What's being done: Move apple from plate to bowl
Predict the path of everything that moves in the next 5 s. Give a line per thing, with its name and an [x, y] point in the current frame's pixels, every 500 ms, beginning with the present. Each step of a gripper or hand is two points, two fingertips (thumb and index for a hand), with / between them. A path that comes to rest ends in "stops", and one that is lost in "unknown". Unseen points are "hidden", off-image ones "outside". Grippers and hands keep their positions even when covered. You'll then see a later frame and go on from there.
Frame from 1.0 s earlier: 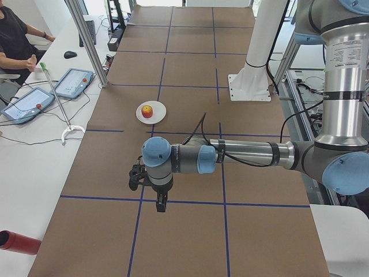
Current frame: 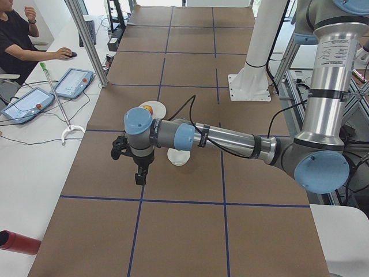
red-yellow apple: [147, 111] [147, 111] [147, 111] [147, 111] [147, 111] [147, 111] [147, 111] [147, 110] [146, 108] [152, 111] [167, 122]
robot gripper: [140, 185]/[142, 179] [137, 141]/[139, 137] [147, 117]/[148, 114] [147, 112]/[148, 109] [142, 113]/[144, 110] [142, 115]/[144, 111] [145, 116]/[146, 111] [146, 115]/[147, 110] [145, 113]/[146, 108] [152, 116]/[153, 111] [169, 127]/[170, 122]
hand on the right: [69, 58]/[74, 54] [69, 58]/[74, 54] [69, 58]/[74, 54] [69, 58]/[74, 54] [69, 58]/[74, 54] [69, 58]/[74, 54] [54, 32]/[61, 34] [44, 16]/[51, 20] [44, 17]/[49, 18] [45, 22]/[50, 22] [49, 34]/[54, 35]
hand on the left: [27, 9]/[25, 7] [15, 9]/[14, 4] [15, 10]/[13, 5] [30, 12]/[31, 12] [50, 16]/[56, 22] [53, 23]/[56, 25] [49, 22]/[53, 24] [45, 20]/[50, 21] [42, 18]/[48, 18] [42, 23]/[48, 23] [44, 39]/[50, 38]

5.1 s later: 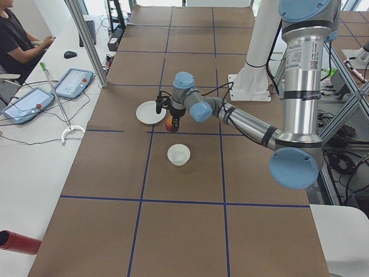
red-yellow apple: [172, 125] [176, 138] [181, 152] [181, 153] [181, 154] [180, 155] hidden hidden hidden hidden hidden
robot gripper: [174, 130]/[175, 125] [179, 144]/[180, 138] [184, 158]/[184, 152] [174, 156]/[174, 151] [163, 155]/[164, 150] [154, 157]/[156, 152] [156, 179]/[158, 173] [158, 200]/[159, 193] [159, 215]/[160, 208] stops
hand on the right: [50, 38]/[55, 39] [42, 51]/[46, 53] [35, 65]/[38, 68] [24, 43]/[28, 45] [14, 21]/[18, 22] [7, 5]/[11, 6] [17, 27]/[21, 29] [26, 49]/[30, 52] [34, 65]/[38, 68] [37, 63]/[40, 66] [39, 61]/[43, 65]
hand on the left: [45, 43]/[51, 43] [45, 44]/[50, 44] [44, 45]/[50, 46] [32, 31]/[34, 31] [19, 18]/[19, 16] [9, 7]/[7, 3] [15, 11]/[14, 8] [21, 14]/[20, 12] [28, 20]/[28, 18] [36, 33]/[39, 33] [44, 46]/[50, 47]

